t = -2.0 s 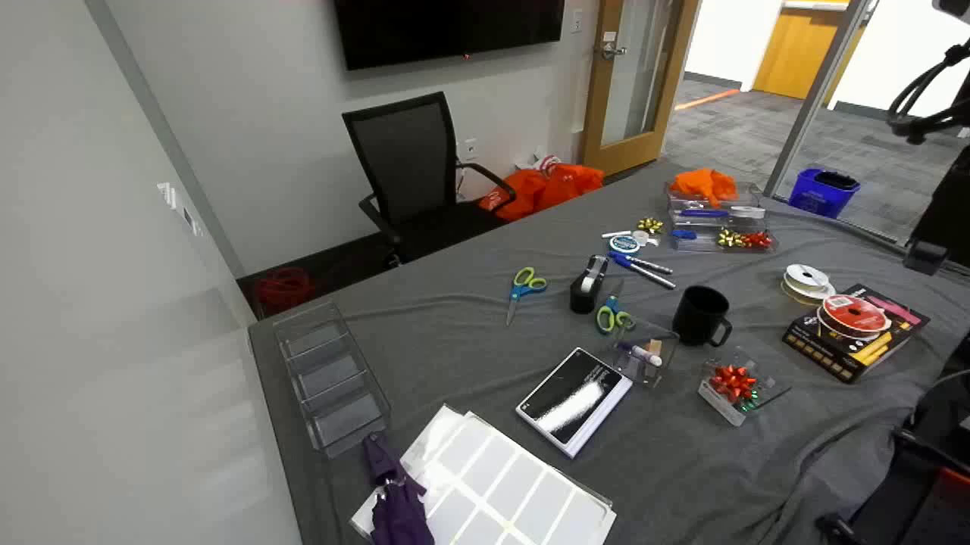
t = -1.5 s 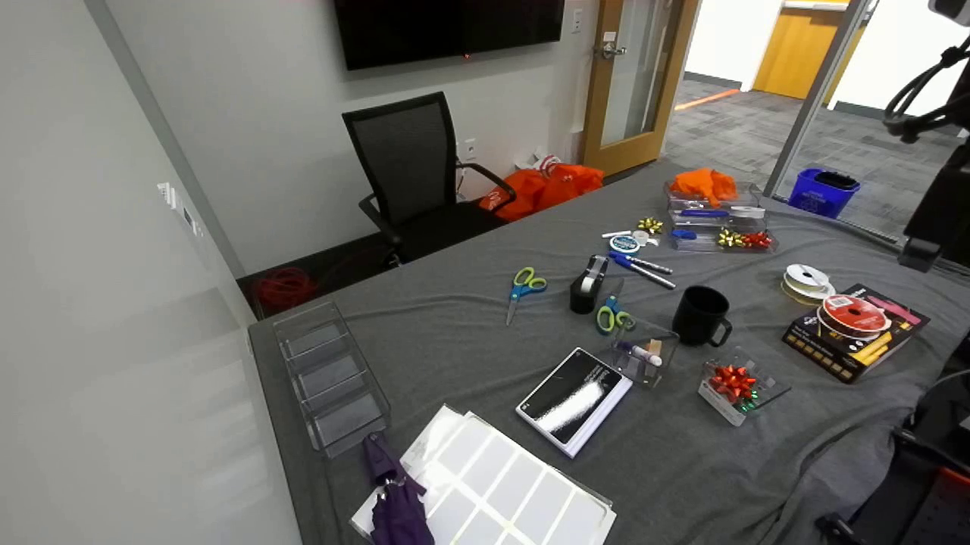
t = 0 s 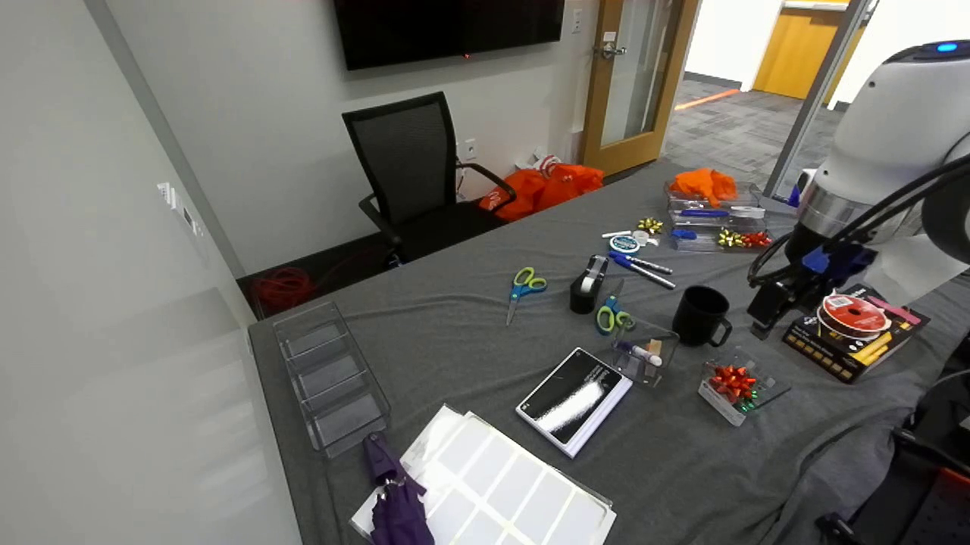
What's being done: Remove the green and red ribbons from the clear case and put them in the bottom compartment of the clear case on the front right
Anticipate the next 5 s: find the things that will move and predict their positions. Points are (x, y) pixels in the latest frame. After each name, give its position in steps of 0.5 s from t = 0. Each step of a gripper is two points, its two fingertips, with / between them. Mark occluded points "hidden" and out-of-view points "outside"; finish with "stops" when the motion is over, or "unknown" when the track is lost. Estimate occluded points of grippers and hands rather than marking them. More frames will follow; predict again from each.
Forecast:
red gift bow: (732, 383) (732, 383) (732, 383) (732, 383) (732, 383) (732, 383) (731, 383) (731, 385) (727, 388) (726, 366) (726, 334)
gripper: (800, 308)/(760, 331) (789, 311)/(749, 332) (772, 317)/(733, 335) (773, 346)/(736, 365) (760, 361)/(743, 370) (754, 360)/(727, 371) (744, 368)/(714, 381) (734, 375)/(714, 383) (714, 382)/(714, 382) (713, 358)/(712, 358) (725, 328)/(724, 328)

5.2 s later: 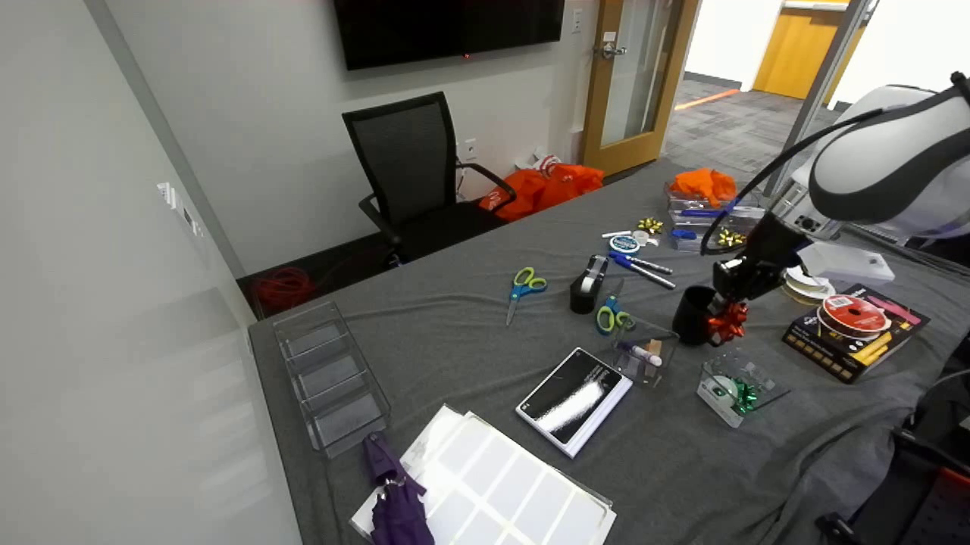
red gift bow: (726, 321) (690, 266) (674, 245) (678, 239) (690, 232) (694, 236) (692, 227) (696, 221) (709, 221) (709, 234) (709, 232)
gripper: (716, 312)/(716, 312) (688, 255)/(688, 255) (675, 241)/(674, 241) (675, 229)/(674, 229) (700, 229)/(699, 229) (706, 238)/(705, 237) (702, 226)/(702, 225) (702, 226)/(701, 225) (720, 226)/(720, 226) (722, 239)/(722, 239) (722, 237)/(722, 237)

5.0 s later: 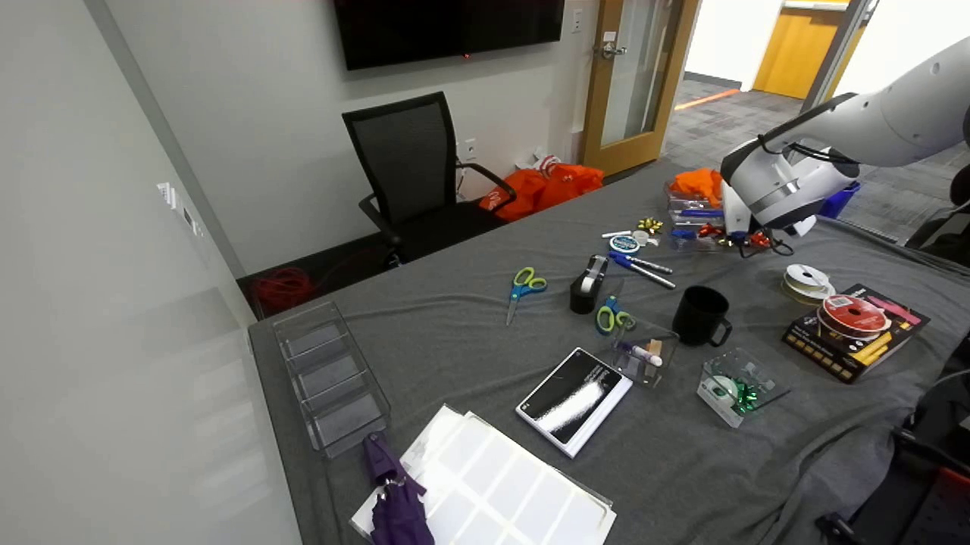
gripper: (722, 237)/(722, 237) (726, 234)/(726, 234) (721, 235)/(721, 234) (718, 235)/(719, 224) (719, 240)/(719, 214) (714, 241)/(713, 213) (710, 230)/(709, 214) (715, 220)/(714, 207) (722, 221)/(721, 220) (754, 250)/(754, 249) (757, 254)/(757, 254)

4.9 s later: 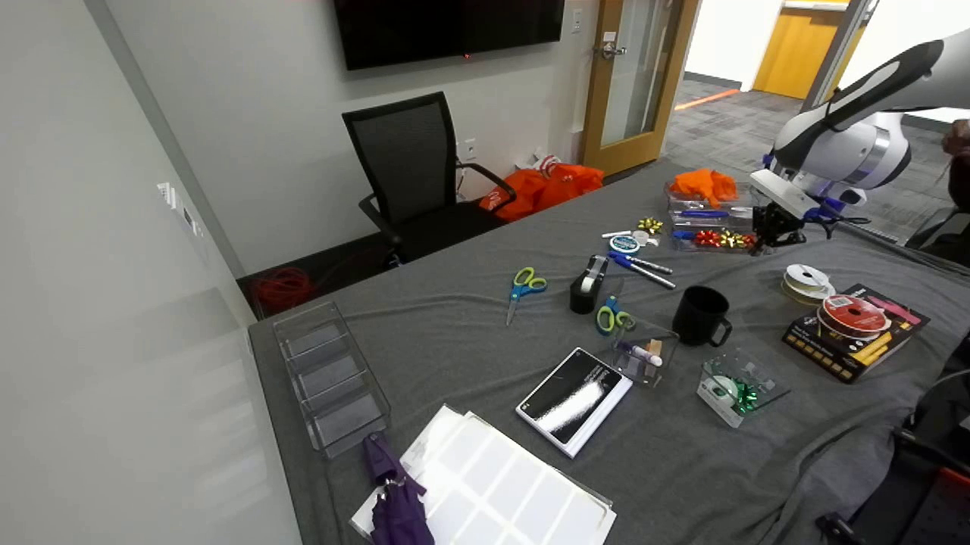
gripper: (757, 254)/(756, 254) (780, 275)/(779, 275) (801, 298)/(800, 298) (822, 328)/(793, 320) (840, 341)/(781, 324) (838, 341)/(772, 322) (800, 354)/(751, 335) (774, 376)/(749, 364) (759, 386)/(729, 370) (750, 389)/(726, 376) (746, 383)/(724, 371)

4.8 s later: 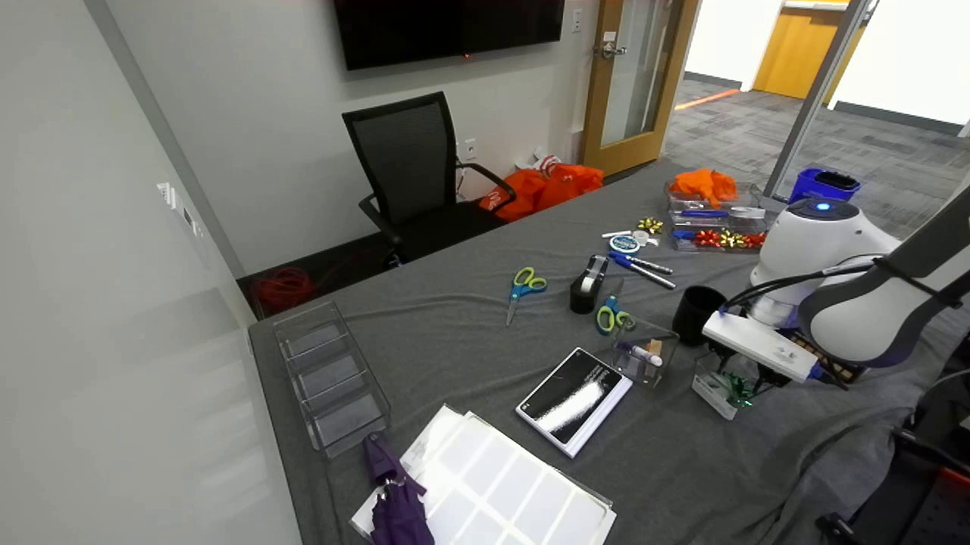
green gift bow: (735, 391) (741, 393) (739, 393) (733, 390) (737, 386) (747, 360) (753, 312) (745, 262) (732, 236) (721, 226) (711, 217)
gripper: (753, 387)/(721, 370) (739, 383)/(734, 381) (737, 385)/(736, 385) (731, 382)/(731, 382) (742, 374)/(742, 374) (753, 356)/(752, 356) (760, 300)/(760, 300) (753, 252)/(753, 251) (744, 232)/(744, 232) (738, 216)/(738, 216) (726, 206)/(726, 206)

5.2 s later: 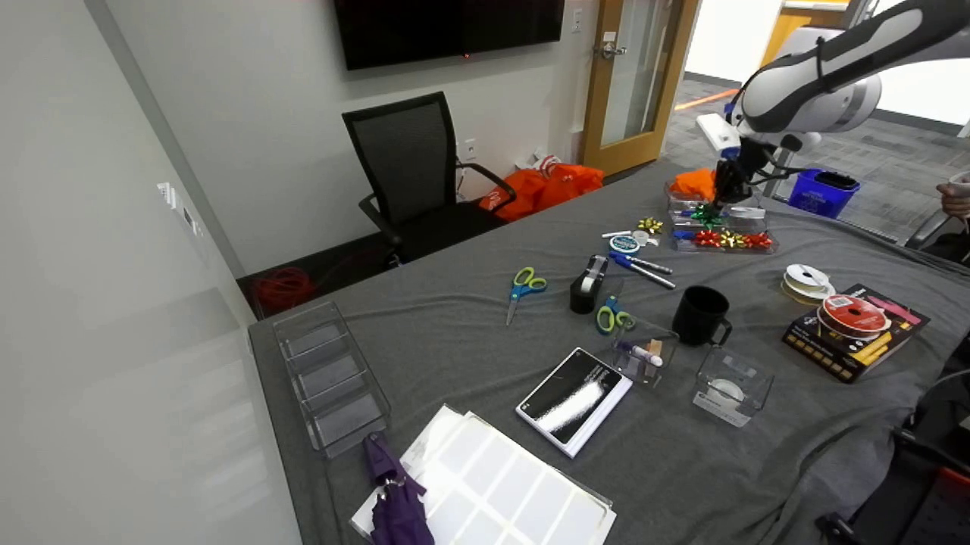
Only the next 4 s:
green gift bow: (706, 213) (705, 212) (704, 211) (709, 219) (698, 230) (686, 231) stops
gripper: (715, 211)/(714, 211) (695, 211)/(695, 211) (701, 208)/(701, 208) (721, 214)/(721, 214) (705, 225)/(705, 225) (692, 228)/(692, 228) (695, 226)/(695, 226) (701, 239)/(700, 232) (704, 217)/(700, 200)

